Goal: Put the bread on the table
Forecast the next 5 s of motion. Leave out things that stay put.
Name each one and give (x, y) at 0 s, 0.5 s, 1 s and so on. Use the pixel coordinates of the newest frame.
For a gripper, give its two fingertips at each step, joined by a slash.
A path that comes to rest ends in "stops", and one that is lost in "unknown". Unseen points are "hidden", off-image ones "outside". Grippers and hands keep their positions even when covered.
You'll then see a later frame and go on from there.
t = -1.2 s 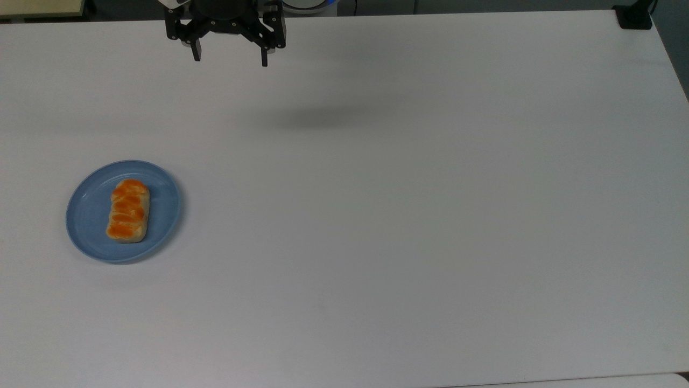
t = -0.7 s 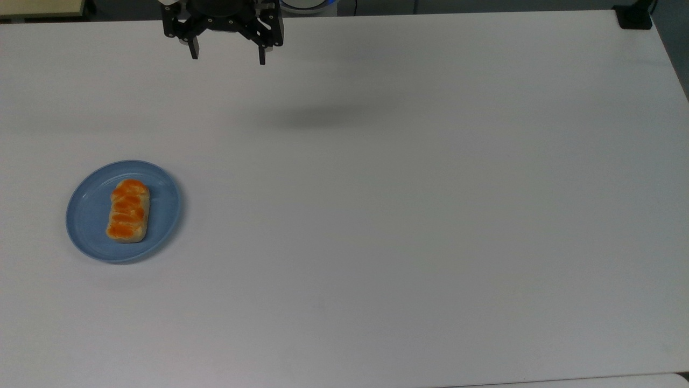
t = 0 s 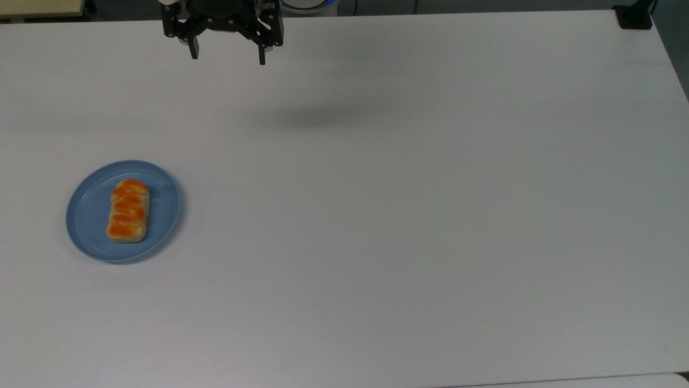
orange-topped bread loaf: (128, 211) (128, 211) (128, 211) (128, 211) (128, 211) (128, 211) (128, 211) (128, 211) (124, 210) (115, 169) (126, 123)
gripper: (199, 55)/(259, 60) (199, 55)/(259, 60) (199, 55)/(260, 60) (194, 56)/(255, 60) (127, 90)/(185, 97) (84, 156)/(137, 163) (93, 188)/(144, 193) (102, 204)/(151, 209) (122, 215)/(136, 217) (93, 170)/(109, 172) (117, 122)/(132, 123)

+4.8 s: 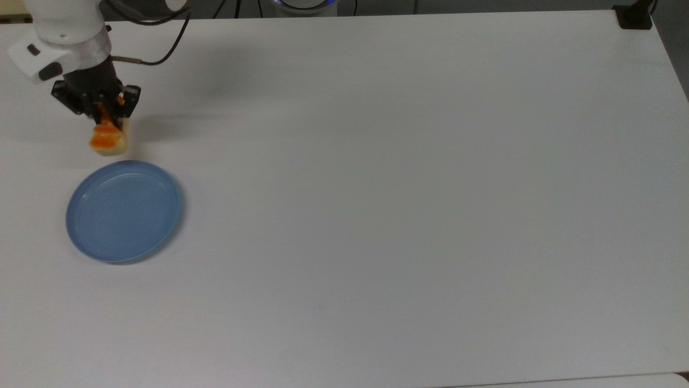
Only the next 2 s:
orange-topped bread loaf: (112, 125) (134, 121) stops
gripper: (103, 129)/(118, 130) (125, 122)/(142, 123) (111, 115)/(157, 118) (136, 112)/(188, 114) (214, 89)/(271, 93)

